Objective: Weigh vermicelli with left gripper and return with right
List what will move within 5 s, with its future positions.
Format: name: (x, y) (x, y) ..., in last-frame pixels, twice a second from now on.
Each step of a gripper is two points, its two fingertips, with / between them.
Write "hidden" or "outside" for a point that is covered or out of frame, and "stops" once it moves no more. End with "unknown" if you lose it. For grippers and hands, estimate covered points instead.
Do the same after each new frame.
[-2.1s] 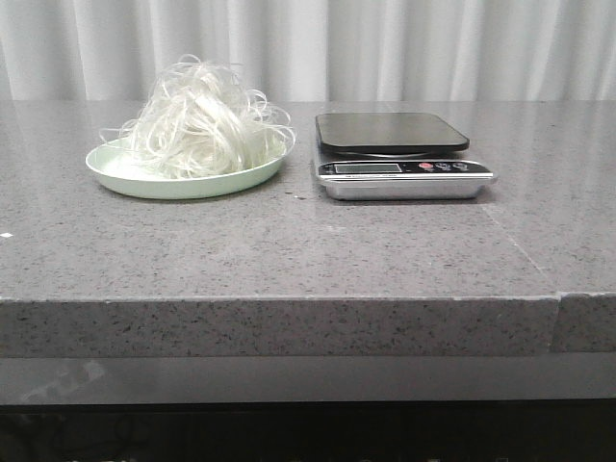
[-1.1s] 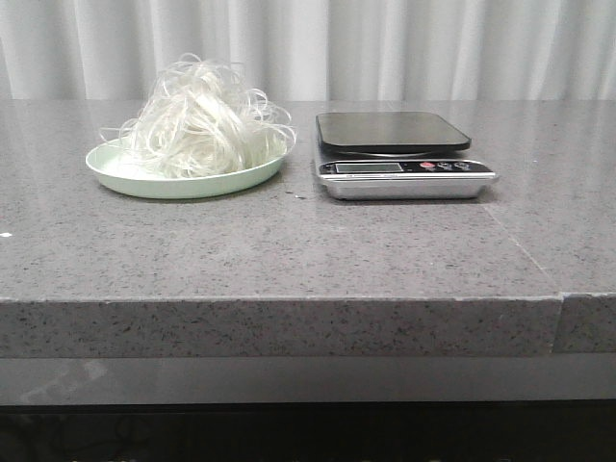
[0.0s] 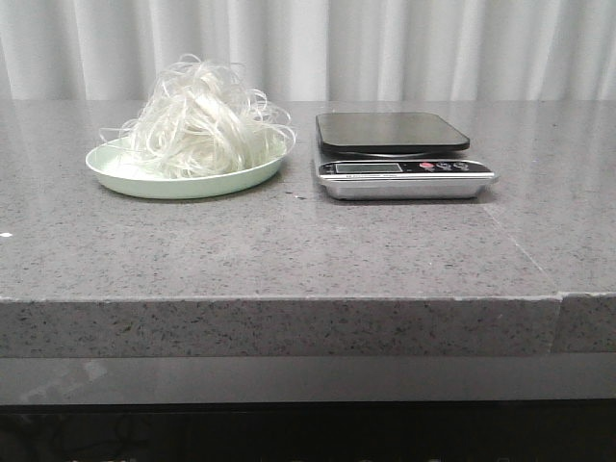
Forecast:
white vermicelli bundle: (200, 127) (200, 127) (200, 127) (200, 128) (204, 110) (209, 87) (214, 62) (341, 2) (398, 75) (399, 85) (399, 89)
left gripper: outside outside (6, 14)/(77, 18) (120, 72)/(183, 80) (162, 66)/(214, 73) (175, 37)/(217, 44) (189, 10)/(219, 15) outside (381, 8)/(409, 13) outside outside

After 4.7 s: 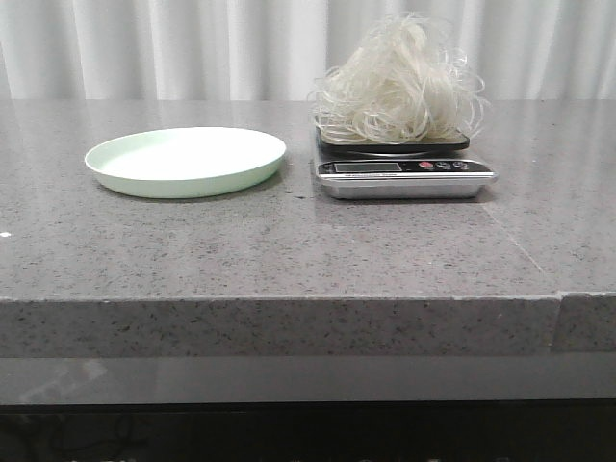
white vermicelli bundle: (399, 89) (399, 89) (399, 89) (399, 89) (399, 90) (337, 60) (271, 28) (210, 16) (184, 122) (191, 124) (191, 126)
right gripper: outside outside outside outside (393, 54)/(455, 46) outside outside outside (172, 90)/(208, 75) outside outside

